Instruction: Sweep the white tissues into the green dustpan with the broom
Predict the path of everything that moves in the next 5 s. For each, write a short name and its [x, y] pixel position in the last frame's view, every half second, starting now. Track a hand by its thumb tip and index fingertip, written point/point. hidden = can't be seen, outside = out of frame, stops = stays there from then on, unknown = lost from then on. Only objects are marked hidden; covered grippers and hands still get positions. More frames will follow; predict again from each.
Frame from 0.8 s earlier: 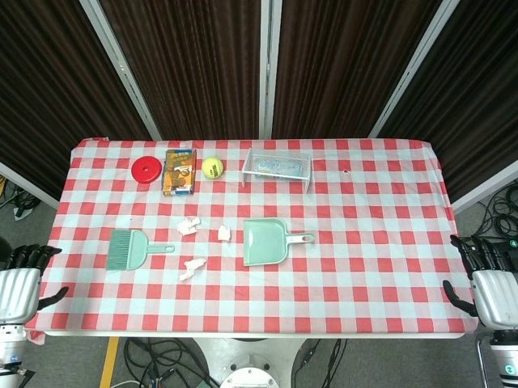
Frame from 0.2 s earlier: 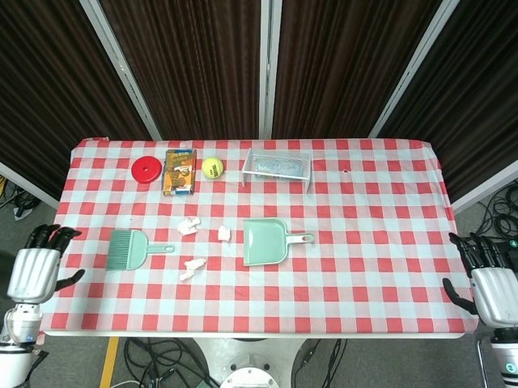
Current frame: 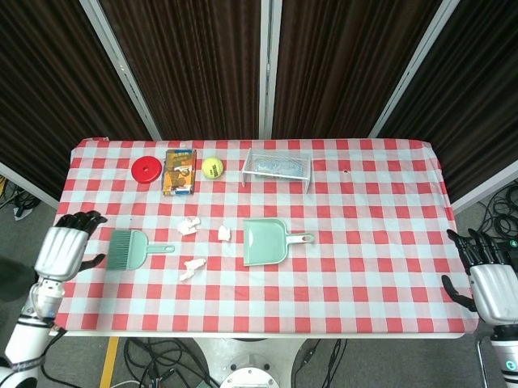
green hand broom: [135, 249] [135, 249] [135, 249] [135, 249] [136, 247] [125, 240] [117, 239] [117, 242] [119, 242] [129, 237] [160, 229]
green dustpan: [270, 241] [270, 241] [270, 241] [270, 241] [270, 241] [270, 241] [270, 241] [270, 241] [270, 243] [264, 241] [257, 240]
left robot hand: [104, 255]/[106, 220] [138, 248]/[142, 222] [159, 248]/[163, 228] [163, 251]/[167, 235] [160, 250]/[165, 232] [146, 246]/[151, 227] [136, 247]/[140, 229] [137, 249]/[141, 230] [138, 249]/[142, 230] [145, 237]/[148, 221] [175, 227]/[178, 210]
right robot hand: [444, 276]/[448, 230] [450, 275]/[455, 230] [452, 275]/[458, 230] [452, 276]/[457, 231] [446, 276]/[448, 231] [394, 263]/[388, 230] [322, 244]/[312, 224] [304, 246]/[295, 226] [300, 246]/[292, 228] [293, 244]/[285, 225] [285, 242]/[277, 223]

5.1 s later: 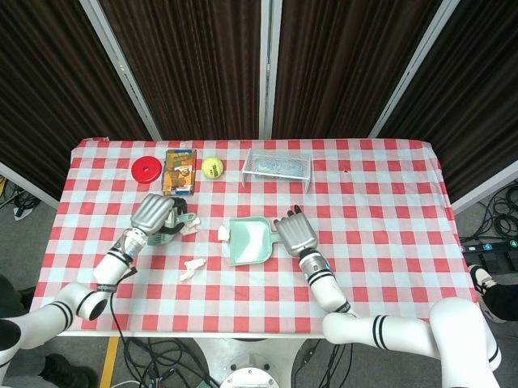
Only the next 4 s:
green hand broom: [168, 227] [197, 238] [212, 239] [193, 246] [184, 264] [206, 269] [224, 262] [218, 248] [180, 242]
green dustpan: [256, 240] [251, 241] [248, 243] [247, 251] [245, 260] stops
crumpled white tissue: [190, 226] hidden [230, 245] [228, 247] [224, 253] [221, 254] hidden [236, 246] [232, 250]
small white tissue: [224, 234] [226, 236] [231, 247] [234, 257] [232, 266] [230, 267] [239, 259] [244, 254] [245, 255]
long twisted white tissue: [192, 268] [192, 270] [195, 278] [196, 281] [198, 281] [211, 281] [231, 274] [237, 267] [239, 270]
left robot hand: [182, 226]/[185, 209] [210, 234]/[213, 219] [221, 237]/[225, 221] [203, 244]/[204, 229] [194, 262]/[194, 247] [216, 268]/[216, 252] [238, 256]/[237, 240] [230, 245]/[229, 231] [192, 239]/[192, 224]
right robot hand: [283, 242]/[275, 223] [279, 242]/[271, 224] [277, 245]/[268, 225] [277, 250]/[267, 231] [275, 256]/[263, 239] [271, 258]/[259, 240] [268, 256]/[257, 237] [270, 253]/[260, 234] [274, 257]/[261, 233]

